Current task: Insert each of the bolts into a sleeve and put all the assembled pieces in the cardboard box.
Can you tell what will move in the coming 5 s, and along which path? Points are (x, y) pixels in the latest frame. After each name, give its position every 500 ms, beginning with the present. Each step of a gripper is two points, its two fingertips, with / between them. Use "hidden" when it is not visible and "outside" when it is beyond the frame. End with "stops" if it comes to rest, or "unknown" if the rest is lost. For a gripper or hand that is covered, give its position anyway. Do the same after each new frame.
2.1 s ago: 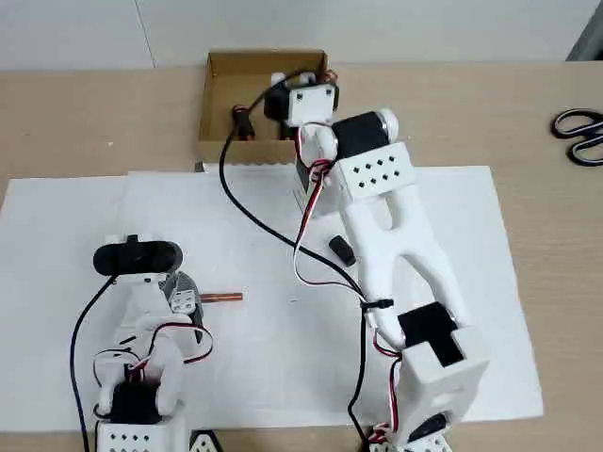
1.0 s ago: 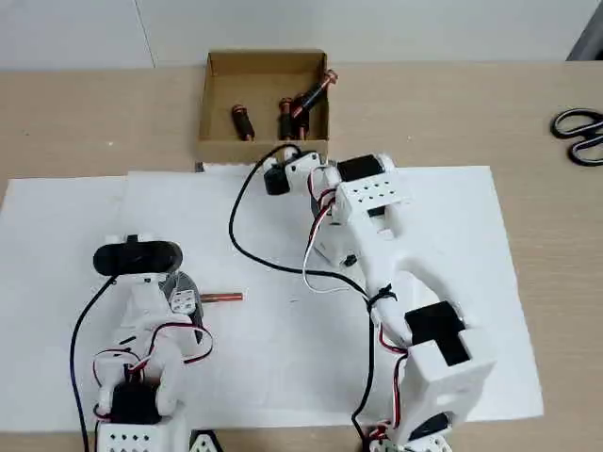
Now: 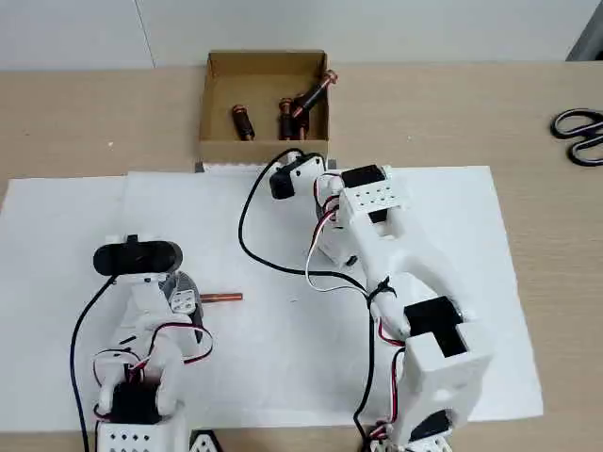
black sleeve: (345, 250) (362, 246) (378, 250) (391, 264) (417, 288) (441, 301) stops
left gripper: (173, 272)/(180, 272) (162, 252)/(169, 252) (148, 219)/(156, 219) (130, 167)/(139, 167) (138, 191)/(148, 187) (157, 260)/(171, 248) (162, 289)/(181, 262) (173, 309)/(194, 279) (181, 313)/(200, 286) (184, 308)/(201, 284) (190, 302)/(201, 286)
right gripper: (336, 255)/(354, 246) (353, 250)/(371, 242) (368, 253)/(387, 245) (382, 267)/(401, 259) (407, 290)/(426, 285) (432, 302)/(451, 297) stops

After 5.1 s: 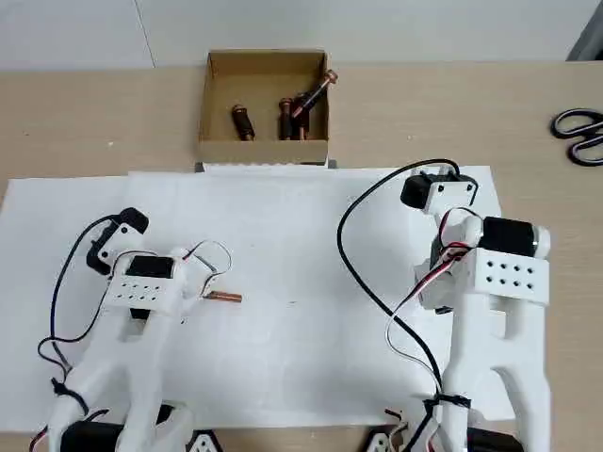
copper bolt: (208, 295) (201, 307) (194, 300) (182, 265) (163, 210) (144, 170) (132, 206) (129, 254) (140, 239) (174, 225) (210, 226)
black sleeve: (441, 299) (441, 299) (441, 299) (442, 302) (447, 297) (448, 287) (436, 276) (410, 278) (371, 272) (337, 266) (318, 268)
left gripper: (191, 301)/(201, 286) (186, 301)/(195, 293) (179, 296)/(188, 287) (168, 256)/(178, 248) (152, 199)/(164, 194) (135, 156)/(149, 155) (121, 192)/(138, 191) (118, 240)/(136, 235) (127, 228)/(145, 220) (161, 213)/(177, 205) (193, 214)/(212, 207)
right gripper: (432, 300)/(451, 296) (432, 300)/(451, 296) (432, 300)/(451, 296) (433, 303)/(453, 299) (437, 298)/(457, 293) (438, 290)/(459, 284) (425, 281)/(448, 273) (398, 283)/(421, 272) (360, 278)/(381, 266) (326, 272)/(346, 259) (305, 272)/(325, 258)

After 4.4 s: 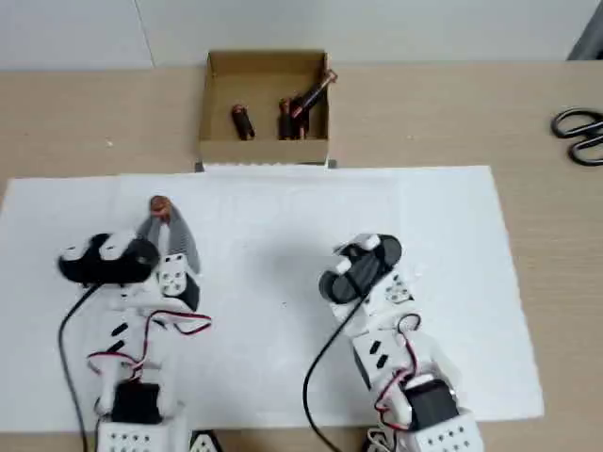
copper bolt: (167, 225) (203, 226) (239, 227) (266, 234) (266, 238) (252, 230) (253, 232) (256, 236) (265, 245) (279, 260) (281, 275)
black sleeve: (341, 266) (322, 268) (302, 270) (291, 272) (292, 271) (291, 269) (291, 269) (282, 276) (283, 277) (287, 276) (283, 279)
left gripper: (154, 213)/(171, 204) (186, 214)/(205, 207) (218, 215)/(240, 209) (244, 222)/(267, 216) (245, 225)/(268, 219) (232, 216)/(253, 210) (235, 217)/(255, 211) (236, 219)/(257, 213) (246, 228)/(267, 223) (262, 245)/(282, 242) (267, 260)/(287, 260)
right gripper: (331, 272)/(351, 259) (309, 272)/(329, 258) (287, 272)/(308, 257) (275, 272)/(295, 256) (276, 270)/(297, 254) (275, 270)/(296, 254) (275, 270)/(296, 254) (268, 277)/(287, 260) (270, 278)/(289, 261) (273, 276)/(293, 259) (269, 280)/(289, 263)

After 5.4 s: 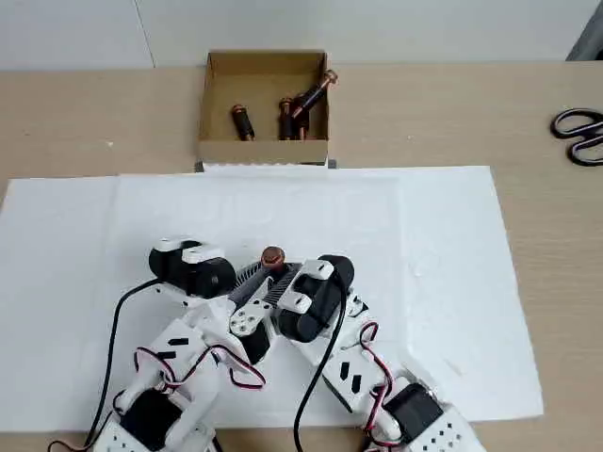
copper bolt: (282, 277) (285, 283) (284, 287) (300, 275) (326, 261) (352, 247) (373, 228) (334, 110) (308, 84) (288, 98) (289, 113)
black sleeve: (283, 280) (284, 281) (283, 284) (299, 272) (325, 258) (352, 244) (373, 225) (334, 108) (307, 82) (287, 96) (286, 111)
left gripper: (268, 261)/(291, 266) (264, 255)/(298, 272) (253, 254)/(298, 267) (230, 236)/(238, 237) (210, 245)/(218, 246) (190, 254)/(198, 255) (174, 261)/(182, 262) stops
right gripper: (269, 281)/(289, 264) (269, 280)/(289, 263) (269, 283)/(289, 266) (285, 272)/(306, 256) (311, 256)/(334, 244) (337, 241)/(362, 232) (357, 221)/(384, 215) (323, 112)/(344, 104) (298, 87)/(318, 78) (277, 100)/(297, 92) (273, 99)/(306, 86)

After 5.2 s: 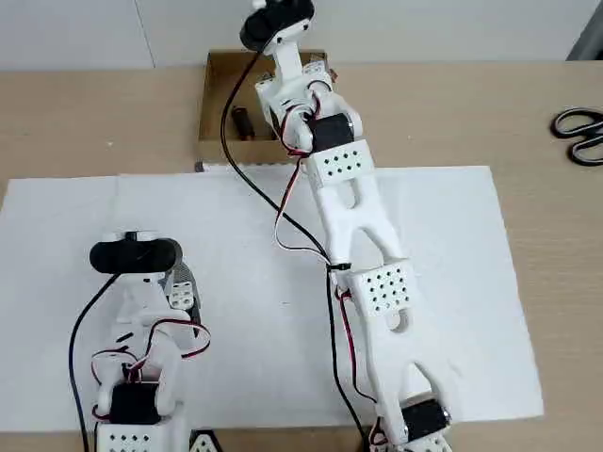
right gripper: (272, 96)/(313, 81) (288, 83)/(327, 72) (359, 68)/(395, 64) (399, 66)/(435, 66) (402, 142)/(440, 141) (405, 218)/(445, 216) (408, 279)/(449, 276) (407, 282)/(447, 278) stops

